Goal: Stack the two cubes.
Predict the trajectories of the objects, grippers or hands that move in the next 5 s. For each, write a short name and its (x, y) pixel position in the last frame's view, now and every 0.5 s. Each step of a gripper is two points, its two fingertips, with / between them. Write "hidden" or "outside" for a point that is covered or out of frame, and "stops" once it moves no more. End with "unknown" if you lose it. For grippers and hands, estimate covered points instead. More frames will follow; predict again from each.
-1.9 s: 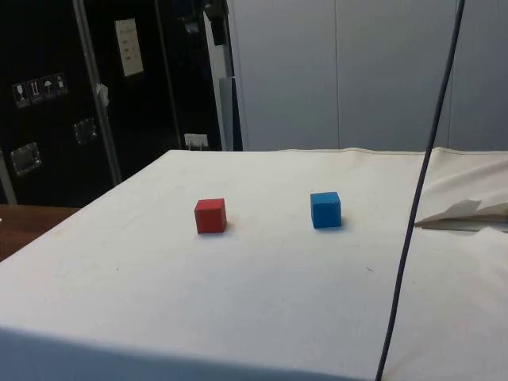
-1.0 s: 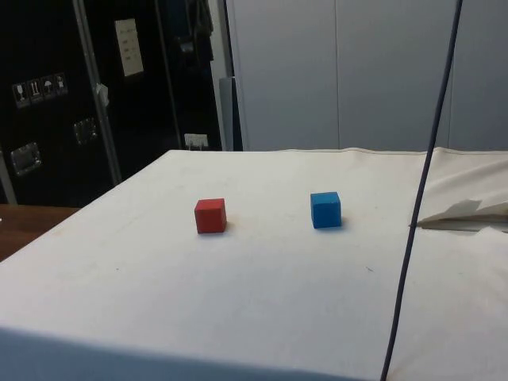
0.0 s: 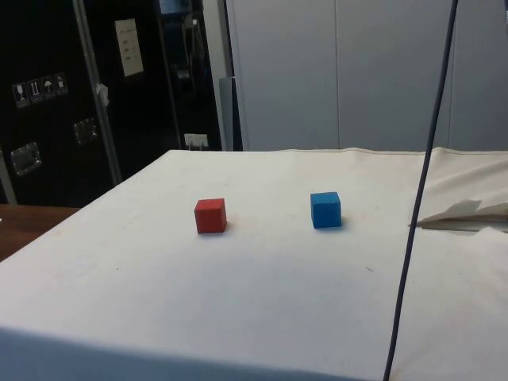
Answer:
robot gripper: (184, 88)/(198, 83) (179, 110)/(194, 101) (172, 127)/(188, 115) (175, 150)/(189, 136) (184, 174)/(194, 157) (200, 190)/(207, 172) (206, 199)/(213, 180) (203, 208)/(210, 188) (201, 212)/(209, 193) (200, 223)/(208, 203) (201, 232)/(209, 211)

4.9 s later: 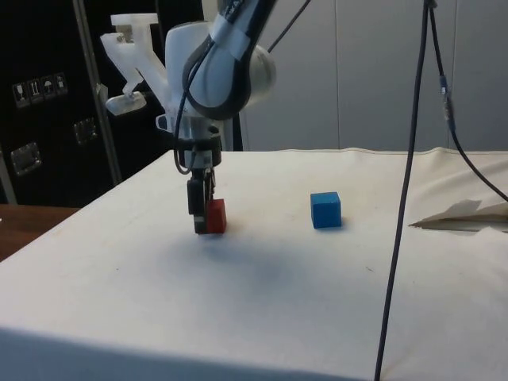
red cube: (210, 216) (210, 216) (210, 216) (210, 218) (208, 219) (208, 197) (209, 176) (218, 167) (230, 161) (241, 154) (266, 150)
robot gripper: (201, 232)/(209, 210) (203, 233)/(210, 212) (203, 233)/(210, 212) (205, 232)/(209, 216) (204, 231)/(208, 217) (203, 208)/(207, 196) (204, 187)/(208, 175) (214, 177)/(218, 167) (226, 171)/(229, 161) (237, 165)/(240, 154) (264, 160)/(266, 150)

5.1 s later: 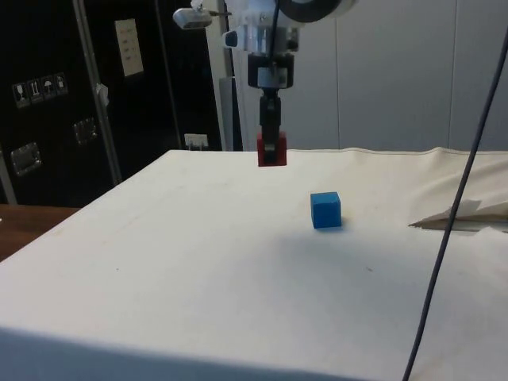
red cube: (271, 149) (298, 148) (312, 151) (320, 158) (324, 170) (325, 183) (325, 189) stops
robot gripper: (270, 160)/(271, 149) (296, 159)/(296, 148) (312, 161)/(311, 151) (320, 169)/(319, 158) (324, 180)/(322, 170) (324, 190)/(322, 176) (318, 188)/(316, 172) (306, 178)/(307, 162) (289, 165)/(292, 151) (277, 148)/(283, 136) (264, 139)/(273, 128)

